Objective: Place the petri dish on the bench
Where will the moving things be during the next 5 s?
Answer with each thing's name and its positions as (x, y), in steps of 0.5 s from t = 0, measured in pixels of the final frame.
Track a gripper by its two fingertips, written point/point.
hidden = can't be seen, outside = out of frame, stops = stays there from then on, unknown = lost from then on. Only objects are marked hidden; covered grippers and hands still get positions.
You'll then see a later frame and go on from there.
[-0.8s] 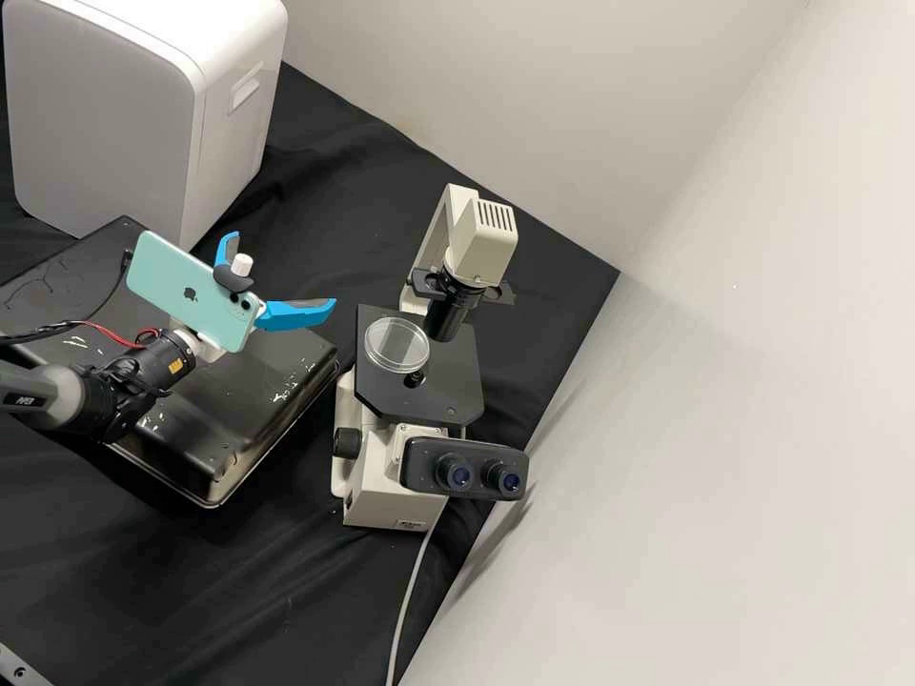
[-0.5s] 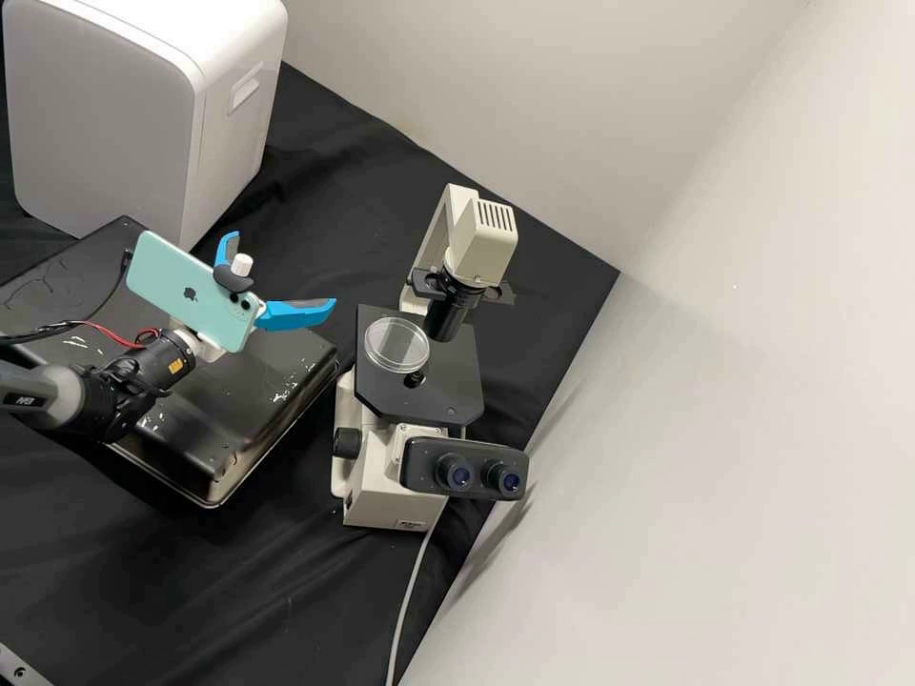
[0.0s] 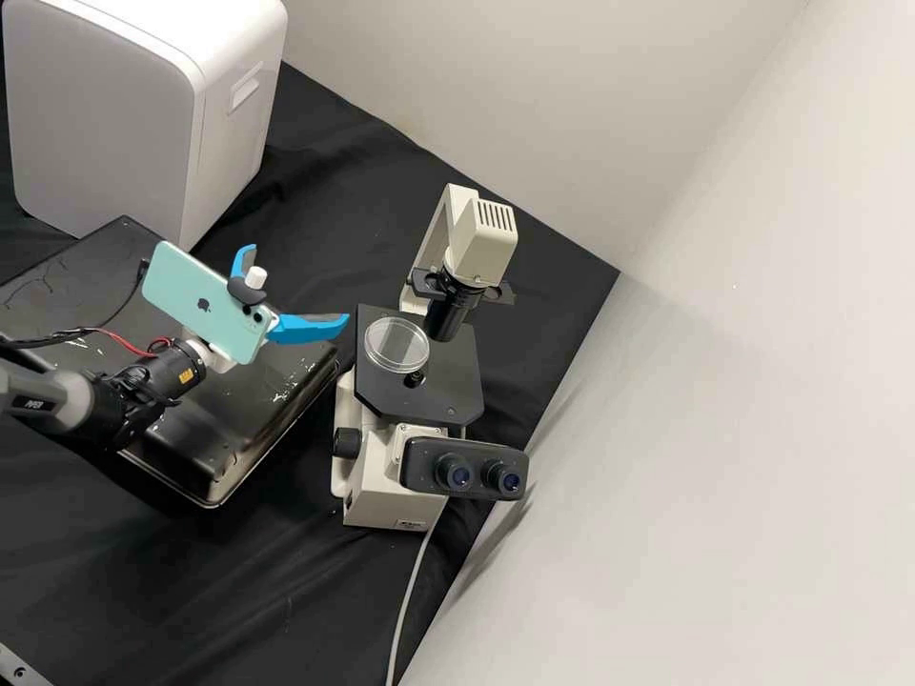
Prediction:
clear petri dish: (396, 344) (396, 344) (399, 346) (402, 347) (404, 349) (407, 349) (410, 350) (412, 350) (414, 350) stops
blue-fingered gripper: (254, 246)/(347, 314) (297, 283)/(379, 365) (323, 296)/(400, 381) (349, 307)/(421, 395) (375, 319)/(441, 409) (380, 316)/(445, 402) (382, 312)/(446, 395) (387, 312)/(447, 398) (394, 311)/(448, 401) (396, 305)/(448, 397) (371, 293)/(435, 378)

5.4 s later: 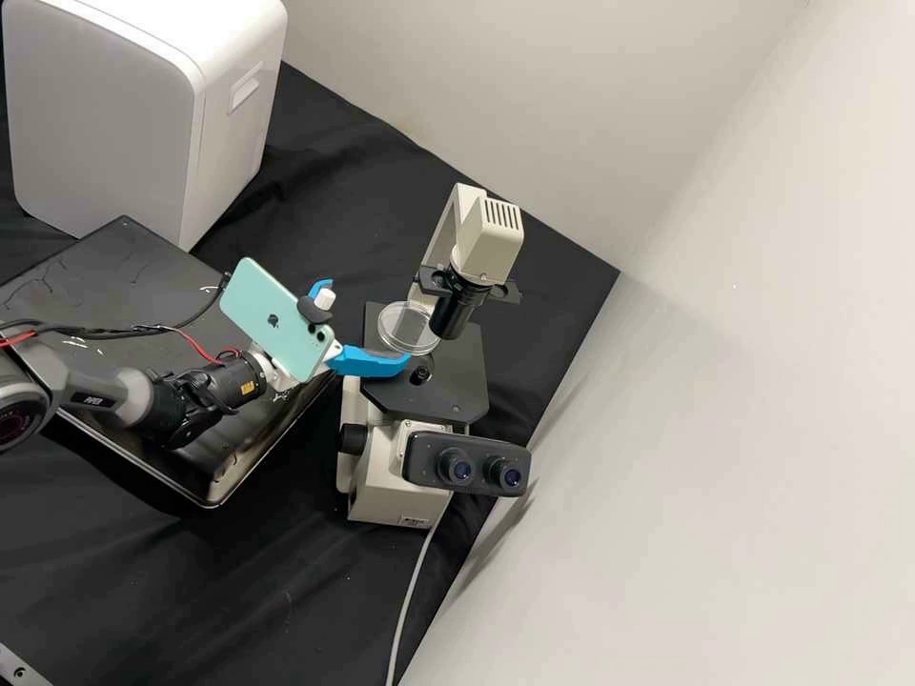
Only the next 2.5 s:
blue-fingered gripper: (332, 280)/(412, 356) (334, 282)/(413, 359) (359, 292)/(433, 373) (365, 288)/(440, 364) (367, 284)/(442, 356) (370, 284)/(445, 356)

